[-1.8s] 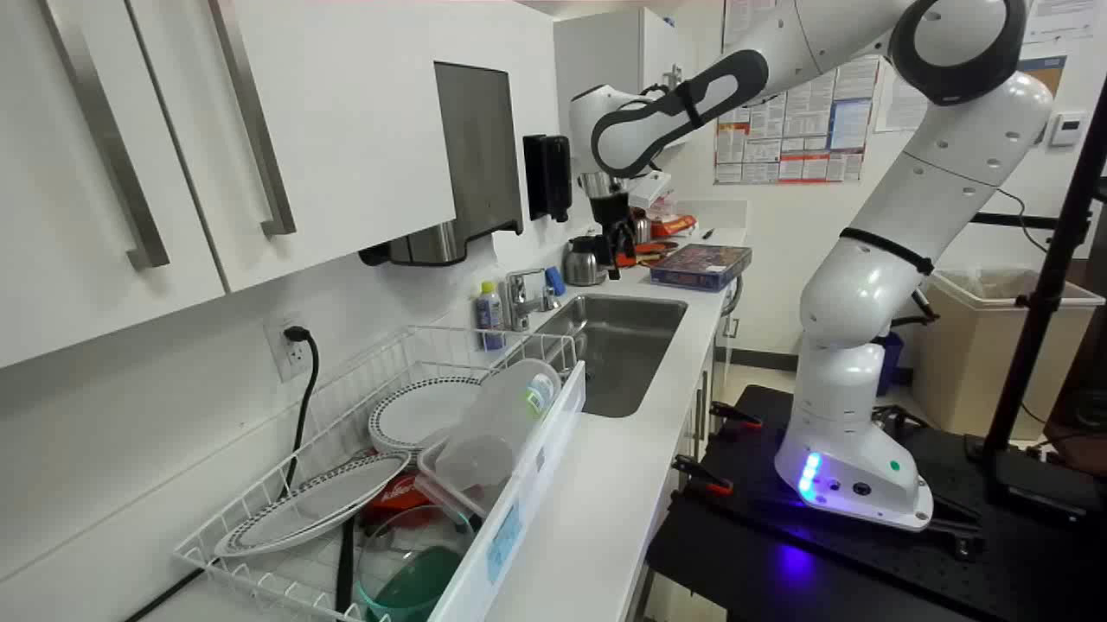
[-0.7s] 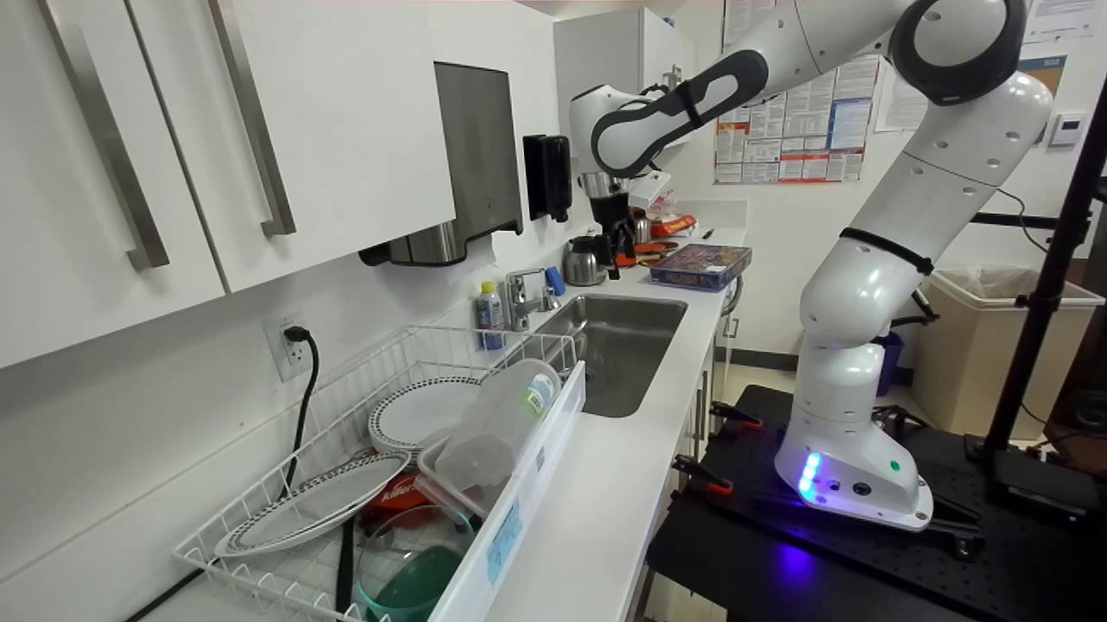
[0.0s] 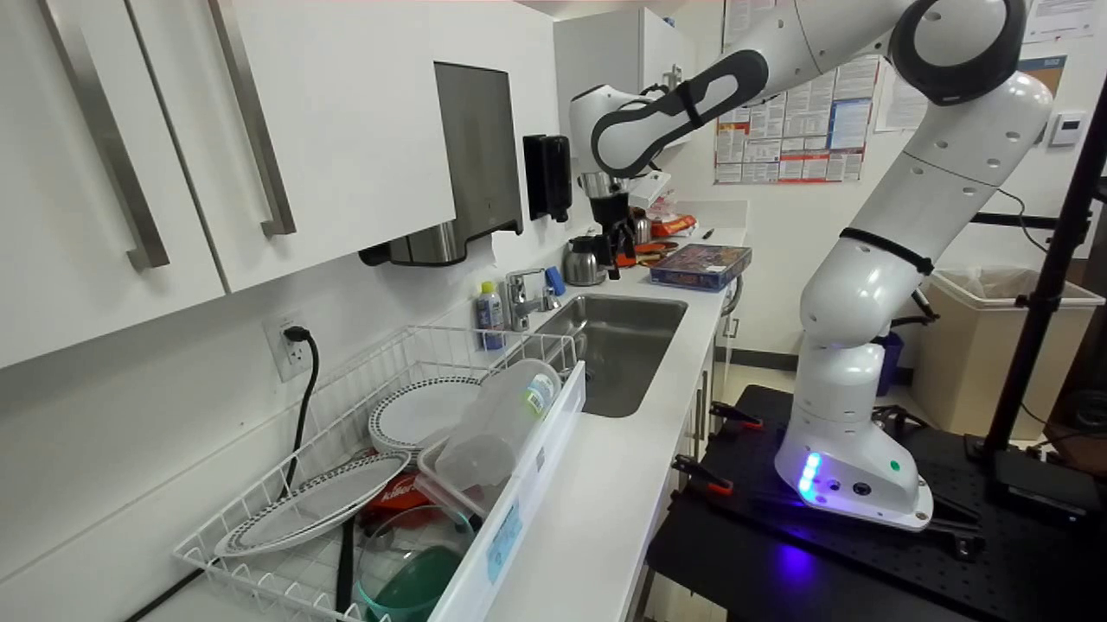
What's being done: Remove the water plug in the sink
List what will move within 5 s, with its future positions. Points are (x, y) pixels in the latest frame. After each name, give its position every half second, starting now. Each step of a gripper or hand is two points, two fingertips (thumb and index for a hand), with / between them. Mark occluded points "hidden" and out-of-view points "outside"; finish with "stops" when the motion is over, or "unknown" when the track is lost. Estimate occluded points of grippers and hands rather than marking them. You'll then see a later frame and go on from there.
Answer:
human hand: outside outside outside (1090, 270)/(1067, 287) outside (1092, 296)/(1078, 315) (1073, 331)/(1059, 351) outside outside outside outside
gripper: (628, 259)/(614, 278) (628, 259)/(614, 278) (628, 257)/(613, 276) (652, 254)/(631, 267) (661, 267)/(637, 278) (638, 263)/(617, 277) (602, 303)/(585, 315) (600, 311)/(585, 326) (599, 319)/(586, 335) (597, 335)/(589, 352) (594, 351)/(587, 367)

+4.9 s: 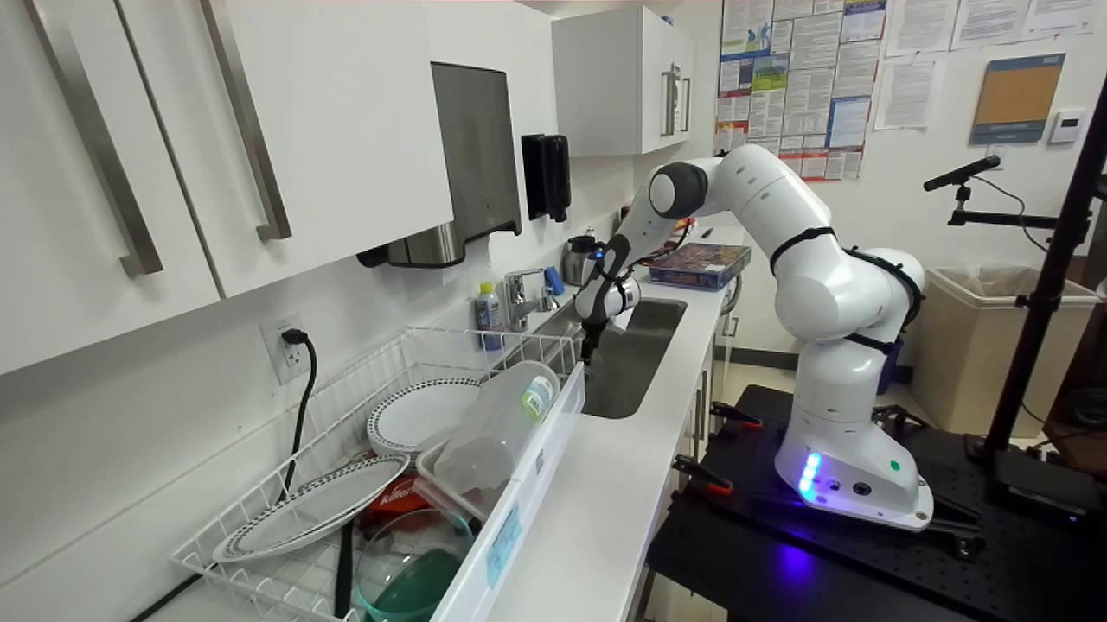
gripper: (595, 347)/(588, 364) (590, 359)/(584, 374) (584, 368)/(581, 373) (581, 370)/(577, 378) (579, 374)/(576, 380) (578, 377)/(575, 384) (577, 379)/(576, 383) (577, 366)/(575, 369) (591, 334)/(588, 337) (602, 334)/(598, 336) (609, 335)/(605, 338)

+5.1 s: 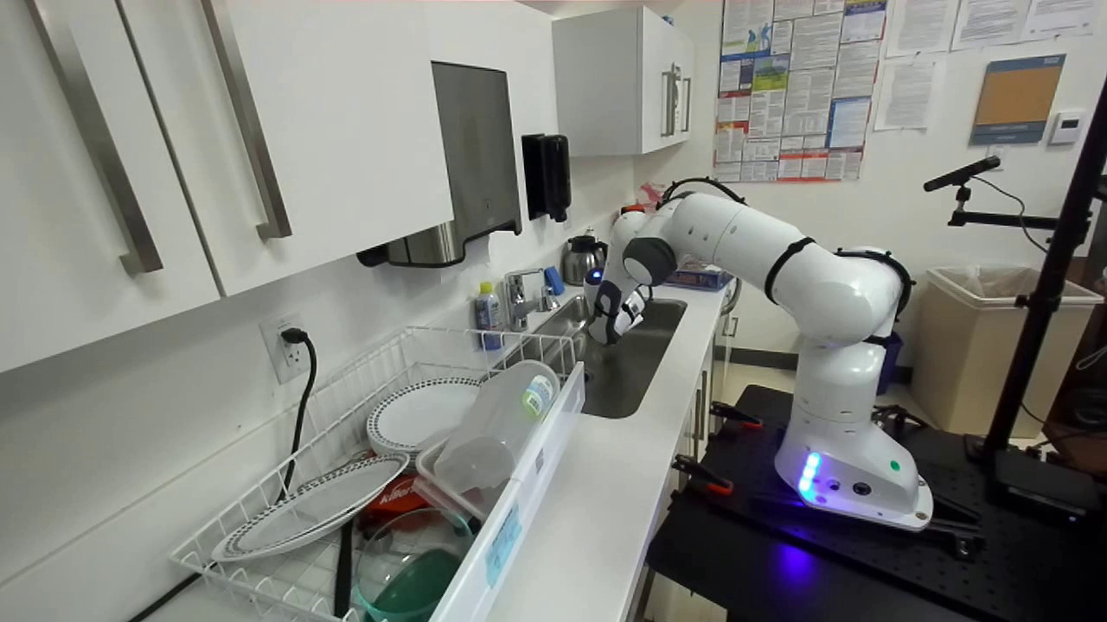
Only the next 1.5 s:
gripper: (610, 335)/(606, 338) (617, 331)/(604, 340) (617, 321)/(597, 335) (612, 300)/(592, 311)

